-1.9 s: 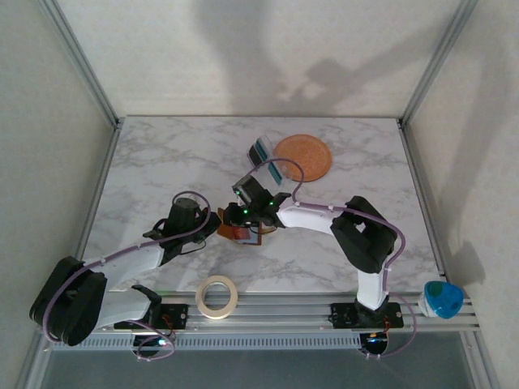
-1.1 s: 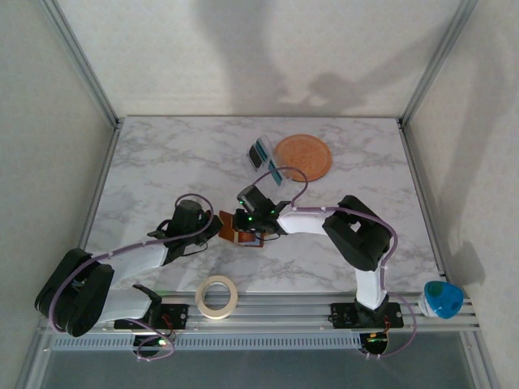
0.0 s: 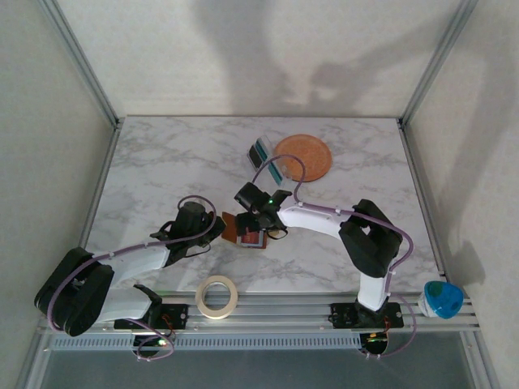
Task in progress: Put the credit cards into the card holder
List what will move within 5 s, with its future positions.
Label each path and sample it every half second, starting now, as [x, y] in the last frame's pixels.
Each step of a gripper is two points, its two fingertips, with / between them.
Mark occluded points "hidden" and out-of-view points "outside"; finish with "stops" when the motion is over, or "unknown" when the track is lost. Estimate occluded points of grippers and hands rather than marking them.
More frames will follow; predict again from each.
robot's right gripper: [244, 228]/[271, 224] [244, 236]/[271, 230] [246, 236]/[272, 230] [244, 235]/[271, 229] [248, 235]/[274, 229] [248, 235]/[268, 234] [251, 237]/[263, 239] [250, 236]/[263, 238] [249, 234]/[264, 237] [252, 235]/[264, 238] [254, 236]/[261, 237]

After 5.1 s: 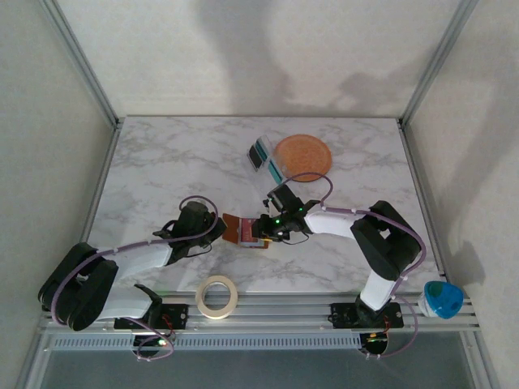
robot's left gripper: [223, 225]/[223, 225] [224, 225]/[224, 225] [226, 224]/[226, 224] [231, 223]/[233, 222] [232, 223]/[234, 222] [231, 223]/[234, 222] [231, 223]/[236, 220] [232, 225]/[237, 222] [235, 225]/[237, 224] stops
robot's right gripper: [253, 236]/[260, 237] [252, 235]/[259, 237] [246, 232]/[255, 234] [244, 230]/[250, 232] [243, 228]/[246, 229] [242, 228]/[243, 228] [241, 229]/[244, 229] [240, 229]/[249, 232] [243, 231]/[251, 232] [243, 230]/[251, 232] [241, 231]/[255, 232]

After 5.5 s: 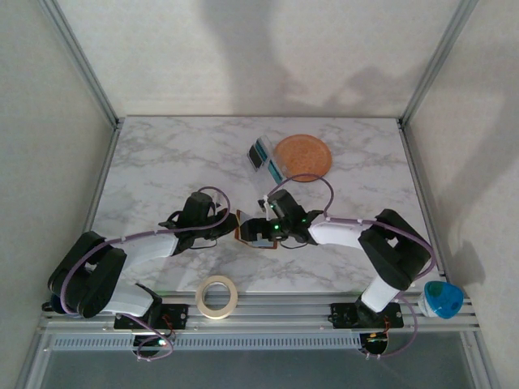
robot's left gripper: [238, 222]/[238, 222] [238, 222]/[238, 222] [237, 223]/[237, 223] [231, 225]/[236, 223] [223, 218]/[234, 214] [219, 204]/[237, 197] [208, 207]/[227, 198] [206, 210]/[225, 201] stops
robot's right gripper: [242, 234]/[261, 234] [243, 236]/[258, 235] [256, 232]/[272, 232] [269, 229]/[287, 230] [275, 204]/[293, 205] [281, 163]/[298, 162] [265, 147]/[289, 143] [262, 151]/[283, 146] [260, 154]/[280, 145] [264, 153]/[281, 143] [266, 151]/[281, 140]

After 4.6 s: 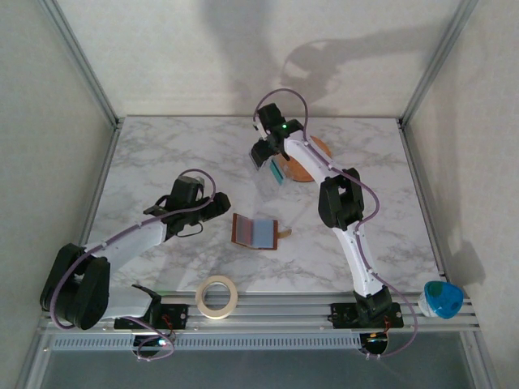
clear acrylic card stand: [269, 166] [271, 165] [272, 165] [273, 165] [274, 165] [274, 165] [275, 164] [279, 162] [282, 161] stops
black credit card: [257, 156] [259, 156] [260, 155] [262, 155] [263, 155] [263, 153] [263, 152] [266, 152] stops
teal credit card with black stripe: [277, 172] [278, 171] [279, 170] [280, 169] [281, 169] [281, 169] [282, 169] [286, 167] [290, 166] stops
robot's right gripper: [264, 152]/[281, 142] [266, 151]/[281, 140] [268, 148]/[280, 138] [270, 147]/[278, 141] [271, 147]/[279, 140] [271, 147]/[279, 140] [273, 144]/[279, 139] [274, 144]/[278, 140] [275, 143]/[277, 140] [275, 143]/[276, 142] [278, 140]/[278, 139]

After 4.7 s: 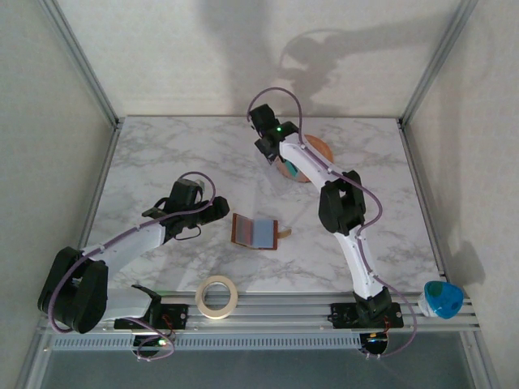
teal credit card with black stripe: hidden [281, 148] [281, 148] [281, 148] [281, 148] [281, 148] [281, 146] [280, 144] [280, 177] [270, 219] [265, 234]
robot's left gripper: [204, 214]/[224, 207] [204, 213]/[224, 206] [204, 213]/[224, 205] [204, 215]/[223, 207] [203, 216]/[223, 208] [202, 216]/[222, 209] [201, 217]/[221, 209] [207, 211]/[226, 204] [216, 208]/[233, 202] [230, 229]/[235, 228] [229, 236]/[231, 236]
robot's right gripper: [275, 142]/[275, 141] [281, 140]/[281, 140] [282, 141]/[284, 141] [279, 144]/[281, 143] [281, 142]/[285, 141] [280, 141]/[281, 140] [279, 141]/[279, 141] [281, 132]/[281, 132] [288, 175]/[288, 175] [272, 227]/[272, 227] [271, 229]/[271, 229]

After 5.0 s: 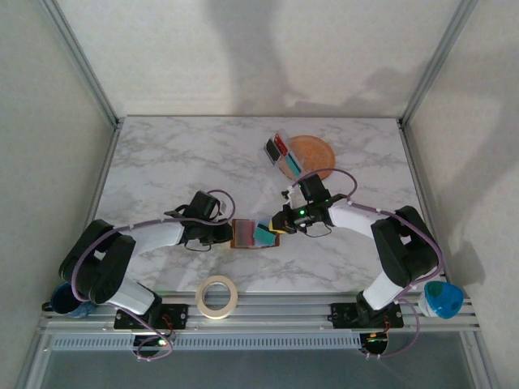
teal credit card with black stripe: [265, 234] [264, 232] [258, 232] [257, 232] [259, 232] [257, 232] stops

